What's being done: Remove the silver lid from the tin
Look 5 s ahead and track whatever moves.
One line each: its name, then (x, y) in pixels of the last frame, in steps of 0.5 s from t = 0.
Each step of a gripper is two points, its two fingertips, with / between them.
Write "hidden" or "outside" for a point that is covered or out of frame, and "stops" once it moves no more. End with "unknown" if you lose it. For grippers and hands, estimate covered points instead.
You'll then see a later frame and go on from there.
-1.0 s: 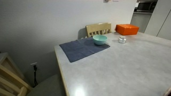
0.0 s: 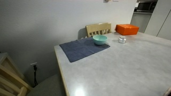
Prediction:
gripper: outside outside (160, 3)/outside (155, 11)/(152, 9) (150, 12)/(147, 10) (139, 20)/(135, 21) (131, 26)/(126, 28) (126, 31)/(121, 32) (125, 34)/(119, 36) (125, 36)/(119, 37) (126, 37)/(119, 38)

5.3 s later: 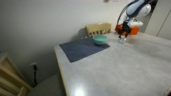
silver lid: (123, 38) (123, 38) (124, 39) (125, 38) (127, 37) (126, 40) (123, 45) (121, 47) (118, 46) stops
gripper: (126, 37)/(120, 38) (126, 38)/(121, 38) (127, 38)/(122, 39) (128, 38)/(123, 39) (130, 36)/(124, 36) (129, 39)/(124, 40) (126, 45)/(121, 46) (123, 46)/(119, 48) (120, 44)/(116, 46) stops

